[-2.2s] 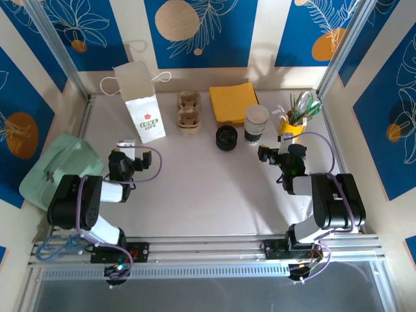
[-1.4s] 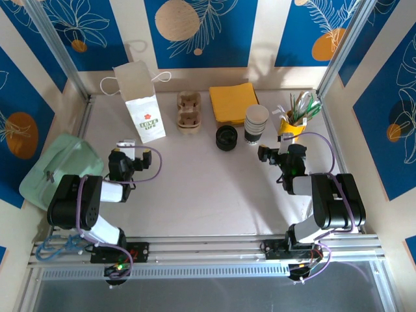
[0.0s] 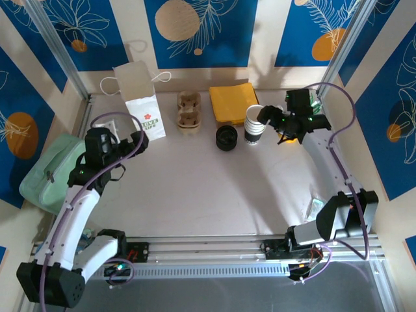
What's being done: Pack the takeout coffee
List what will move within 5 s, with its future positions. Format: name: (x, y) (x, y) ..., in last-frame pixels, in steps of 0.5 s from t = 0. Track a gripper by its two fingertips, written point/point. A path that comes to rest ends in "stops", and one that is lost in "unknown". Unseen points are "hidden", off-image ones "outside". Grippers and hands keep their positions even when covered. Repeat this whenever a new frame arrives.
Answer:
green paper cup: (255, 121) (255, 121) (255, 121) (255, 121) (254, 121) (256, 110) (242, 118) (218, 157) (213, 169) (212, 175) (212, 175)
robot's left gripper: (122, 144)/(143, 136) (131, 149)/(152, 143) stops
robot's right gripper: (264, 118)/(283, 128) (260, 114)/(275, 120) (263, 115)/(272, 118) (265, 116)/(269, 118) (267, 117)/(268, 117) (273, 104)/(273, 104) (257, 116)/(258, 116) (232, 153)/(233, 153) (225, 163)/(226, 163) (223, 168)/(225, 168) (222, 169)/(230, 168)

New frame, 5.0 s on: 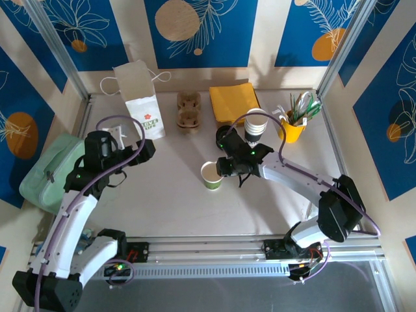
robot's left gripper: (132, 151)/(152, 145) (165, 136)/(184, 138) (194, 131)/(211, 138) (208, 123)/(220, 131) (216, 124)/(224, 131) (224, 126)/(229, 132) (224, 128)/(227, 133) (225, 128)/(227, 131) (225, 128)/(227, 130) (225, 125)/(227, 127) (225, 123)/(227, 125)
robot's right gripper: (222, 169)/(230, 168) (232, 150)/(246, 149) (246, 160)/(260, 162) (241, 161)/(254, 161) (242, 159)/(256, 160) (242, 158)/(256, 159) (241, 158)/(256, 159) (241, 158)/(256, 159) (241, 157)/(256, 158) (244, 154)/(258, 156) (248, 153)/(261, 156)

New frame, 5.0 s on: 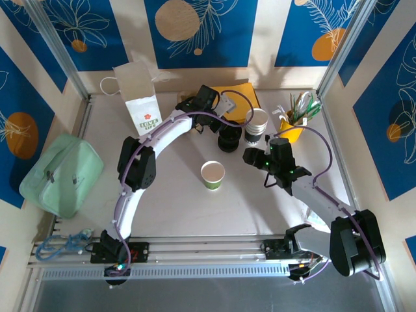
black cup lid: (231, 131) (231, 133) (230, 136) (229, 137) stops
robot's left gripper: (225, 123)/(227, 125) (224, 125)/(226, 127) (223, 126)/(225, 128) (222, 125)/(226, 129) (223, 126)/(226, 130) (224, 127)/(227, 130) (224, 128)/(227, 131) (223, 131)/(224, 133) (221, 130)/(223, 131) (222, 131)/(223, 132) (220, 131)/(225, 134)

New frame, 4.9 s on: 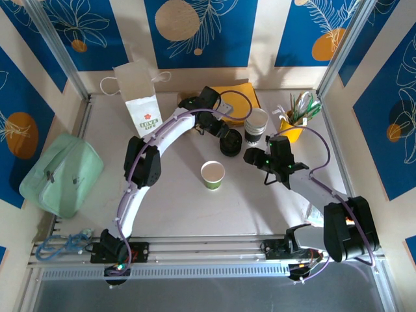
robot's left gripper: (220, 131)/(225, 134) (218, 132)/(224, 135) (179, 136)/(187, 137) (170, 140)/(180, 141) stops
robot's right gripper: (248, 155)/(260, 159) (240, 145)/(252, 150) (223, 138)/(236, 140) (222, 140)/(230, 140) (223, 139)/(227, 139) (223, 138)/(229, 139) (223, 138)/(227, 138) (224, 139)/(226, 139) (222, 138)/(224, 138) (224, 136)/(225, 136) (223, 127)/(224, 128)

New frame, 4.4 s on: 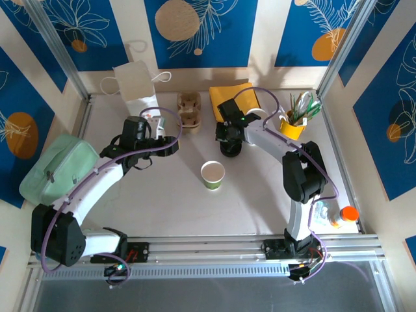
black cup lid: (232, 136) (227, 133) (223, 131) (218, 133) (212, 135) (207, 137) (196, 135) (190, 134) stops
robot's left gripper: (168, 143)/(177, 143) (168, 142)/(178, 143) (193, 143)/(203, 149) (206, 142)/(214, 149) (208, 141)/(211, 144) (204, 140)/(207, 142) (189, 137)/(191, 137) (188, 140)/(189, 137) stops
robot's right gripper: (224, 136)/(225, 136) (223, 130)/(224, 130) (215, 127)/(215, 127) (204, 132)/(205, 132) (203, 132)/(204, 133) (208, 125)/(216, 130) (225, 128)/(235, 124) (213, 156)/(217, 146) (203, 152)/(206, 143) (201, 146)/(205, 137) (199, 144)/(201, 137)

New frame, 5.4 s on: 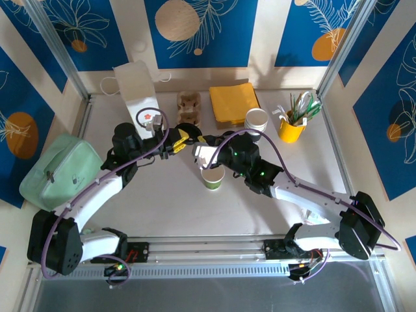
black cup lid: (188, 134) (194, 136) (218, 131) (223, 157) (222, 165) (220, 168) (219, 169) (217, 170) (215, 170) stops
robot's left gripper: (188, 140)/(188, 136) (175, 140)/(180, 132) (167, 146)/(176, 140) (169, 150)/(179, 144) (170, 151)/(179, 145) stops
robot's right gripper: (200, 140)/(200, 139) (206, 142)/(206, 142) (227, 139)/(227, 139) (237, 159)/(237, 159) (232, 166)/(232, 166) (229, 169)/(229, 169) (227, 170)/(229, 171) (227, 170)/(230, 172) (226, 172)/(229, 175) stops

